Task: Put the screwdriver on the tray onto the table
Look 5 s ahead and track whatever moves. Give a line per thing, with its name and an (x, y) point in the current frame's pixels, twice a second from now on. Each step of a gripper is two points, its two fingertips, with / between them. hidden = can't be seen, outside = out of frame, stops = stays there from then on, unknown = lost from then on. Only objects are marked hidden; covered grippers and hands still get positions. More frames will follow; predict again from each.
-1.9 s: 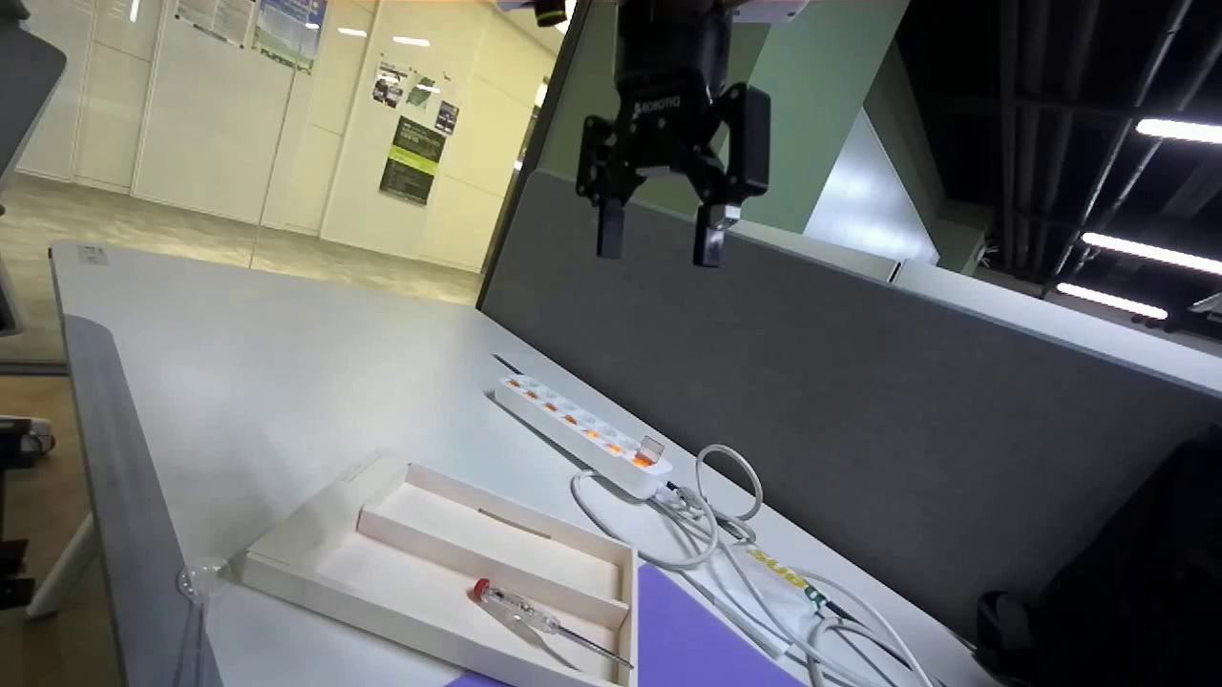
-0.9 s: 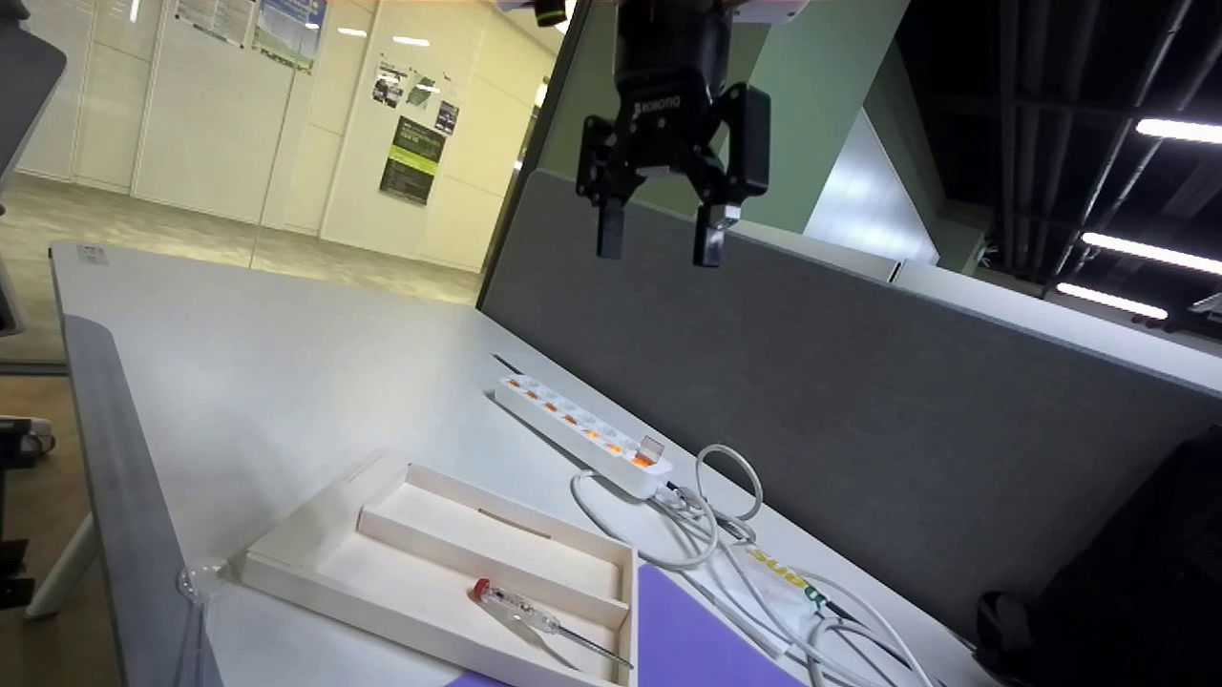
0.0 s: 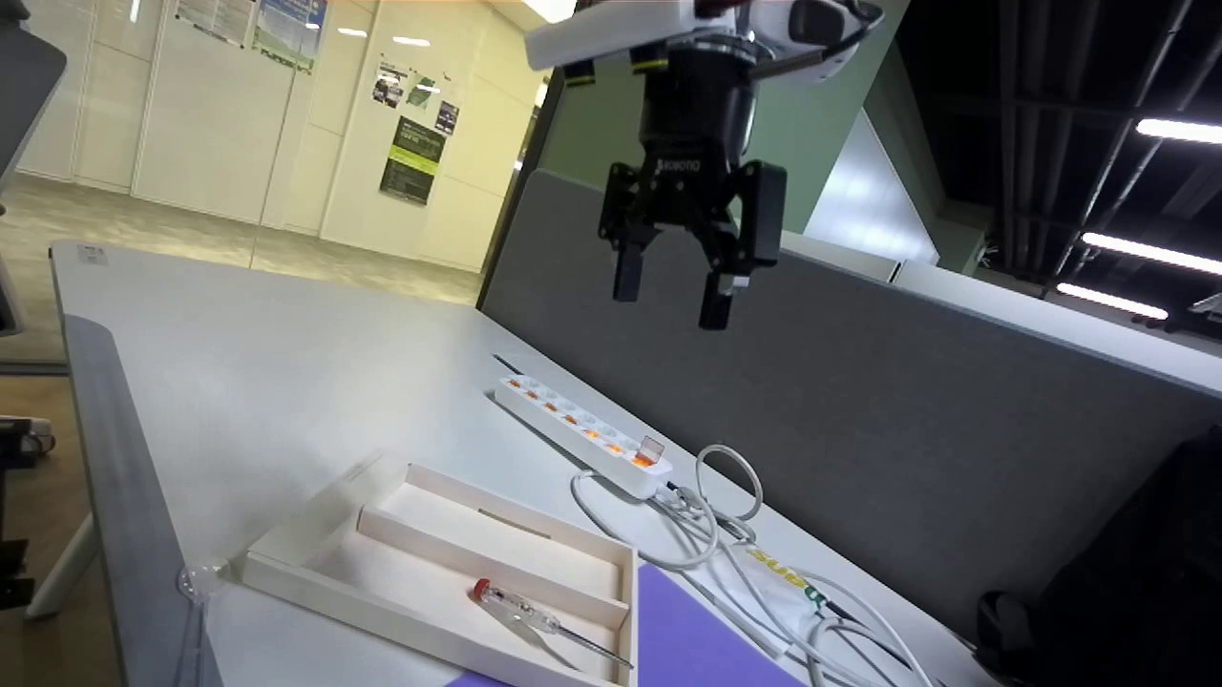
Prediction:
gripper: (711, 325)/(629, 300) (672, 442)/(601, 395) (664, 476)/(594, 425) (667, 520)/(592, 466) (627, 589)/(560, 523) (609, 624)/(544, 554) (604, 639)/(538, 566) (598, 654)/(538, 584) (582, 643)/(556, 611) (578, 628)/(573, 621) (600, 649)/(561, 600)

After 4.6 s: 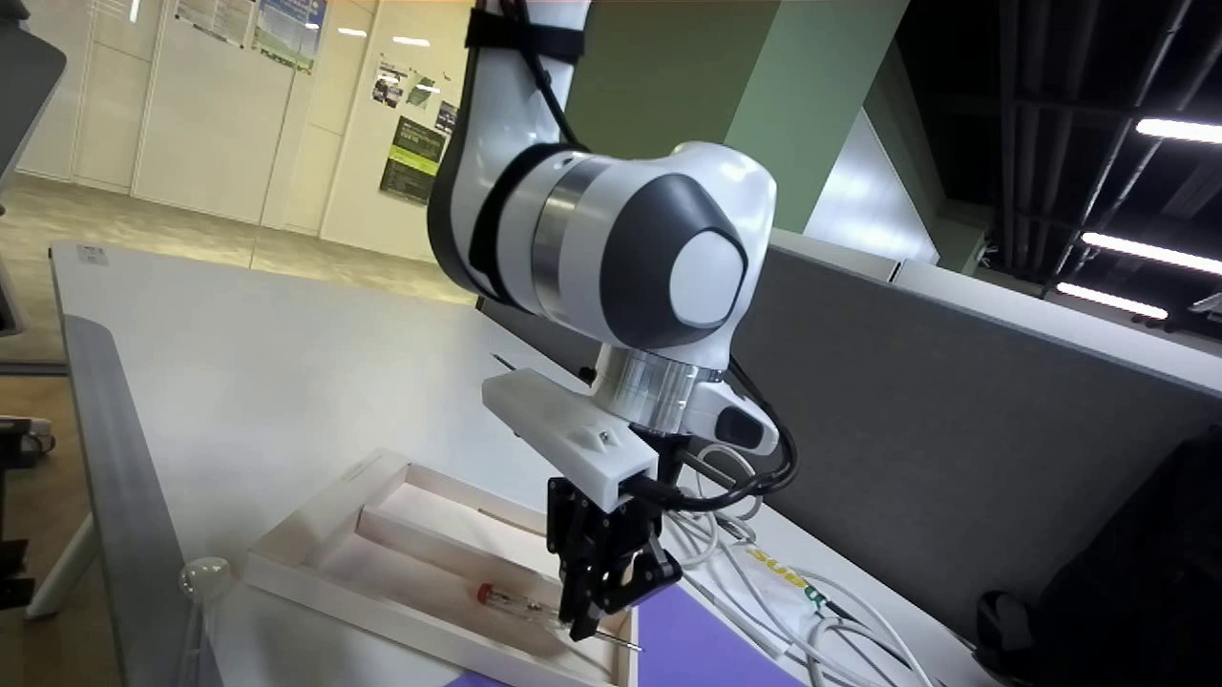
clear screwdriver with red cap: (546, 616) (526, 600) (521, 588) (516, 577) (495, 561) (479, 559) (479, 559) (480, 559) (481, 559) (482, 559) (491, 557)
wooden divided tray: (458, 572) (456, 571) (450, 562) (442, 553) (412, 542) (393, 540) (393, 540) (395, 539) (396, 539) (398, 538) (410, 536)
clear plastic spoon: (197, 620) (197, 620) (197, 620) (197, 620) (178, 622) stops
gripper: (581, 631)/(570, 617) (602, 655)/(558, 598) (608, 657)/(549, 580) (600, 640)/(553, 582) (581, 627)/(551, 592) (583, 560)/(515, 509) (543, 546)/(455, 499) (577, 558)/(480, 531) (560, 572)/(468, 544) (558, 583)/(469, 549) (549, 599)/(475, 546)

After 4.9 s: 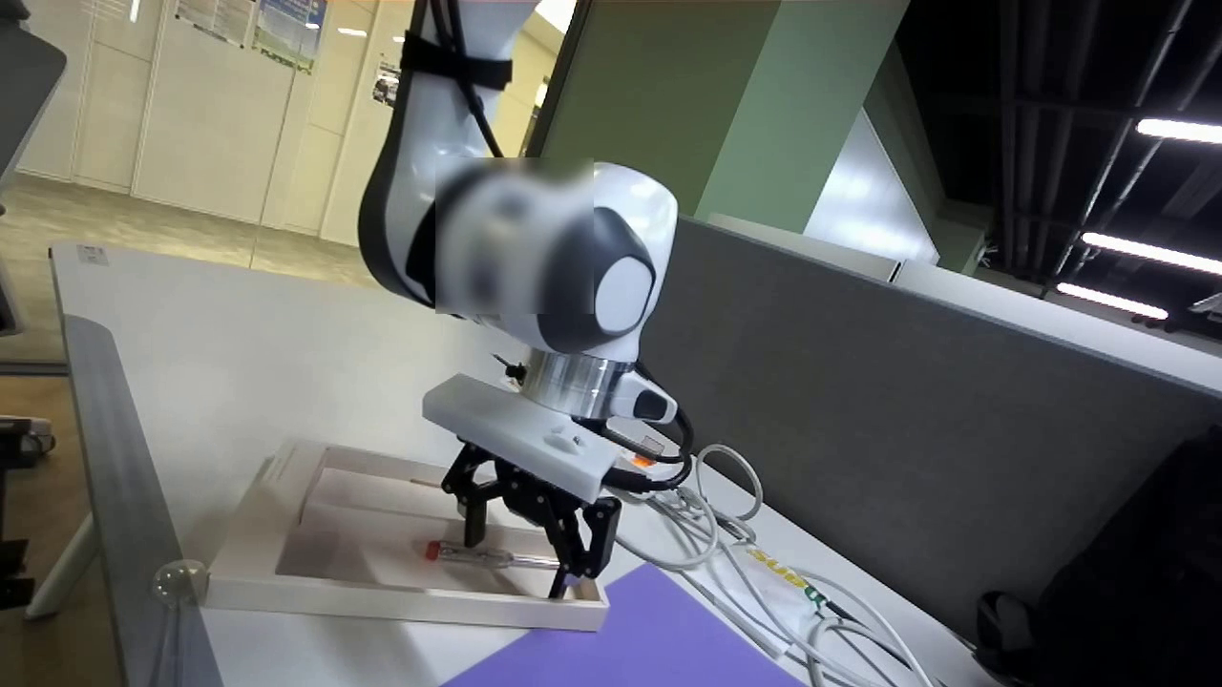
wooden divided tray: (405, 536) (424, 534) (436, 537) (448, 540) (459, 540) (460, 535) (454, 531) (455, 530) (464, 527) stops
gripper: (551, 597)/(471, 549) (544, 607)/(481, 545) (535, 627)/(481, 556) (521, 637)/(489, 558) (523, 635)/(492, 555) (495, 608)/(474, 530) (493, 601)/(457, 524) (506, 613)/(457, 538) (521, 593)/(468, 526) (528, 573)/(471, 511) (534, 590)/(473, 528)

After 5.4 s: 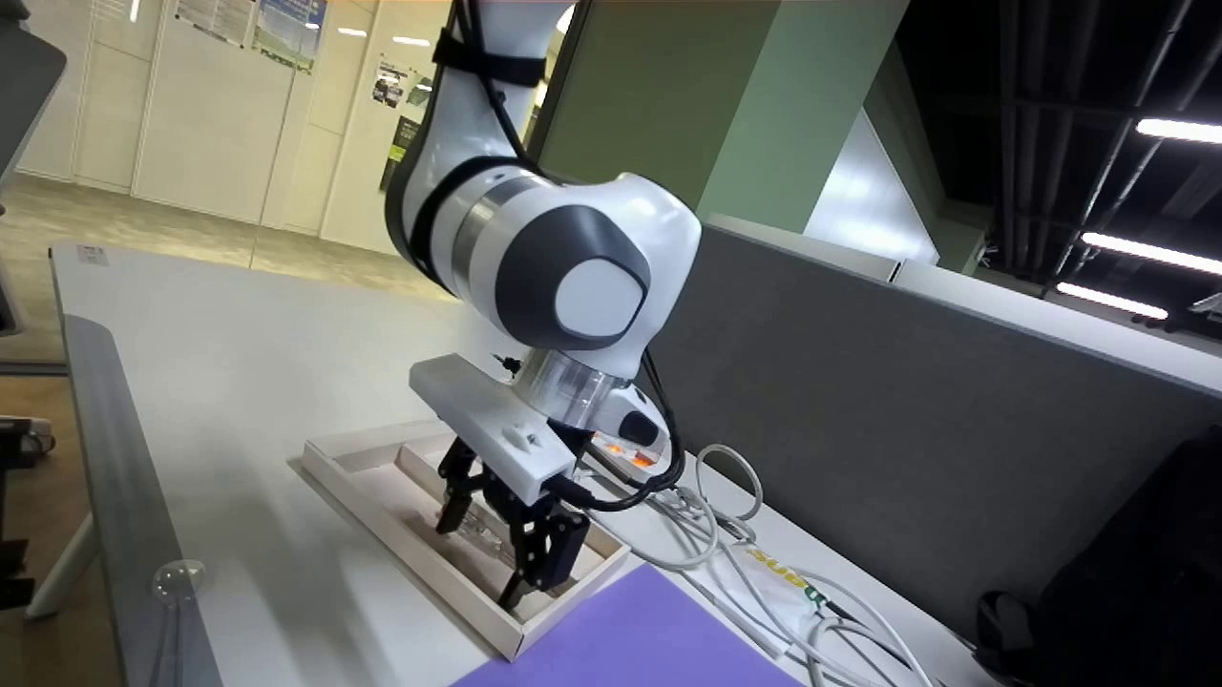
clear screwdriver with red cap: (493, 544) (493, 544) (493, 544) (495, 543) (493, 540) (462, 535) (419, 542) (393, 560) (377, 568) (360, 575) (349, 580)
wooden divided tray: (466, 527) (466, 527) (467, 527) (472, 525) (471, 521) (435, 514) (382, 517) (353, 532) stops
gripper: (506, 601)/(448, 533) (488, 583)/(431, 512) (562, 580)/(489, 527) (586, 577)/(506, 537) (584, 578)/(504, 540) (551, 574)/(469, 536) (517, 585)/(428, 549) (489, 613)/(383, 573) (531, 579)/(425, 536) (478, 514)/(386, 467) (461, 495)/(373, 450)

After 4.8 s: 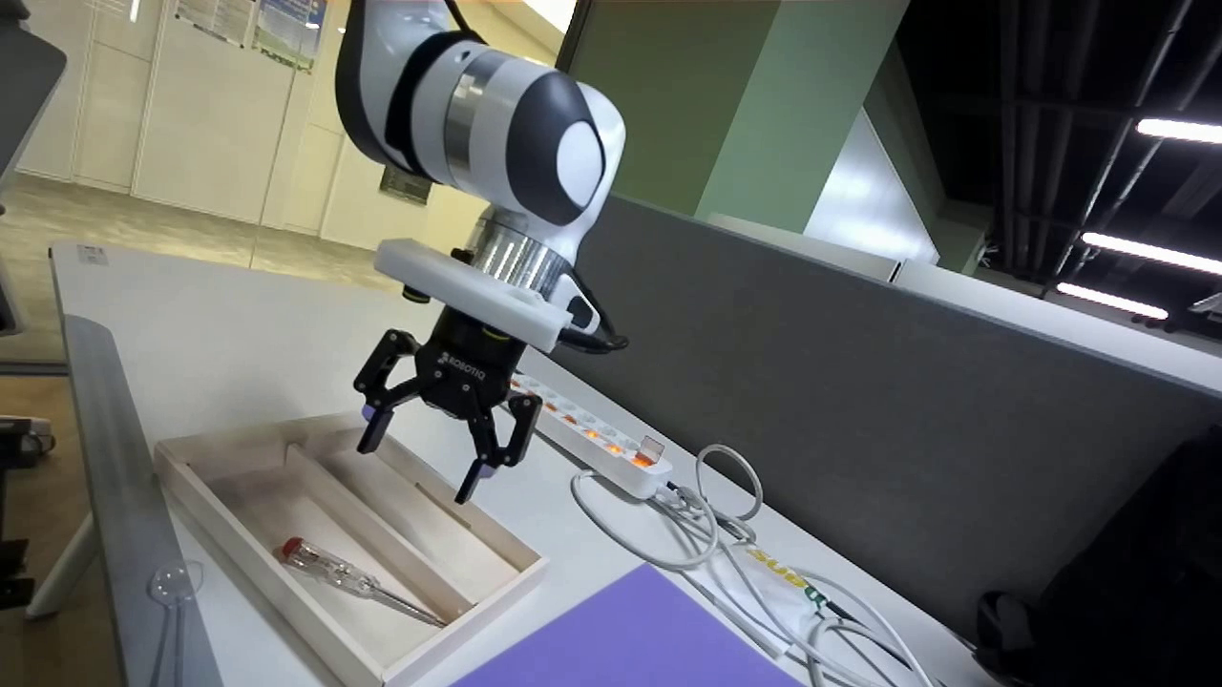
clear screwdriver with red cap: (349, 580) (349, 580) (349, 580) (349, 580) (349, 580) (349, 580) (349, 580) (350, 579) (352, 574) (355, 570) (381, 549)
wooden divided tray: (349, 540) (349, 540) (349, 540) (349, 540) (349, 540) (349, 540) (349, 540) (349, 539) (346, 536) (342, 533) (321, 528)
gripper: (459, 496)/(371, 451) (434, 490)/(341, 451) (388, 484)/(290, 454) (375, 497)/(277, 462) (382, 501)/(284, 468) (403, 530)/(312, 492) (388, 569)/(303, 520) (392, 587)/(313, 532) (386, 594)/(310, 537) (380, 597)/(322, 549) (365, 579)/(347, 564)

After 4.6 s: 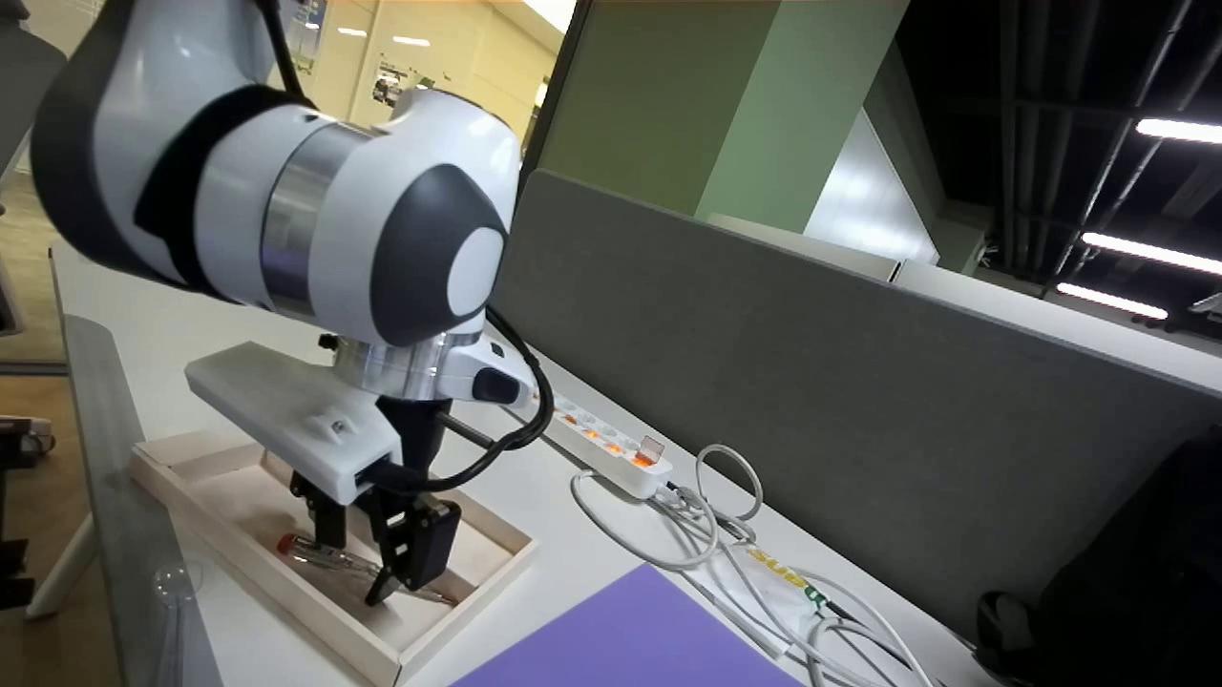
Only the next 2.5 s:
clear screwdriver with red cap: (355, 569) (388, 544) (421, 520) (457, 516) (501, 551) (545, 587)
wooden divided tray: (342, 532) (316, 527) (290, 522) (273, 520) stops
gripper: (379, 595)/(329, 553) (363, 575)/(352, 566) (401, 555)/(394, 550) (474, 520)/(466, 516) (613, 541)/(604, 537) (704, 584)/(693, 578)

